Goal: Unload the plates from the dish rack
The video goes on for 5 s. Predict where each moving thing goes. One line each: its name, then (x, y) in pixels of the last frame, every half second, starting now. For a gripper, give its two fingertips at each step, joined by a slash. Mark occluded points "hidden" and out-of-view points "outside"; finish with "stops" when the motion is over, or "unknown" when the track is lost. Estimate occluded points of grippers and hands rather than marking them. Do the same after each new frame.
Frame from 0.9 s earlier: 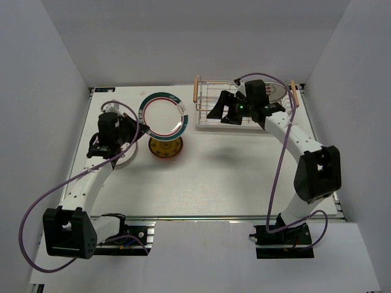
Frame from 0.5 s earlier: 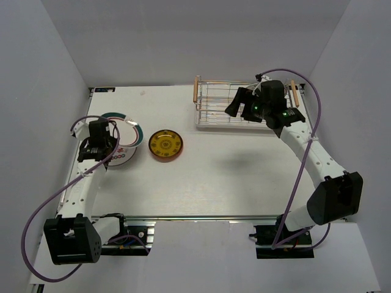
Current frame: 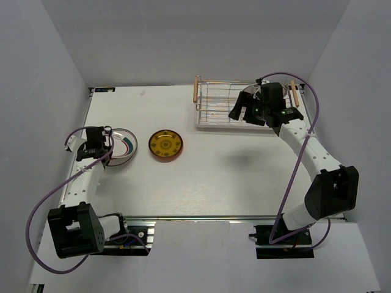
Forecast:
white plate with red characters: (265, 92) (263, 93) (263, 93) (263, 93) (263, 93) (263, 93) (263, 91) (267, 80) (263, 70) (230, 74) (195, 108)
robot's left gripper: (105, 155)/(105, 155) (105, 163)/(109, 152) (106, 167)/(113, 149) (104, 147)/(115, 130) (108, 119)/(121, 106) (110, 117)/(124, 105) (112, 116)/(125, 104) (112, 116)/(125, 104) (113, 118)/(127, 107) (134, 116)/(144, 110) (148, 121)/(155, 118)
robot's right gripper: (230, 115)/(246, 119) (233, 116)/(250, 120) (241, 114)/(260, 113) (261, 94)/(280, 84) (271, 96)/(284, 81) (273, 86)/(280, 77) (275, 83)/(277, 81) (283, 74)/(283, 73) (286, 65)/(287, 64) (251, 78)/(252, 78) (209, 121)/(210, 122)

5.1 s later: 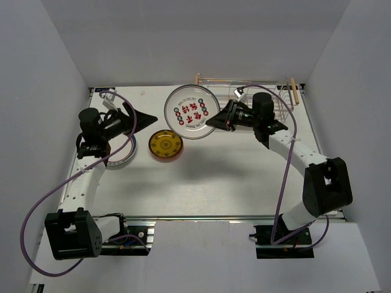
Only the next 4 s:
white plate with red characters: (192, 112) (169, 124) (149, 131) (118, 146) stops
robot's left gripper: (149, 122)/(157, 118) (155, 127)/(155, 127) (130, 133)/(130, 133) (102, 152)/(102, 152) (100, 158)/(104, 147) (99, 161)/(107, 143) (100, 153)/(111, 136) (112, 123)/(128, 117) (116, 134)/(134, 137)
robot's right gripper: (206, 122)/(206, 123) (187, 133)/(188, 134) (195, 123)/(208, 127) (212, 122)/(227, 125) (220, 121)/(235, 125) (228, 118)/(245, 122) (235, 117)/(252, 121) (258, 124)/(278, 129) (262, 141)/(282, 146)

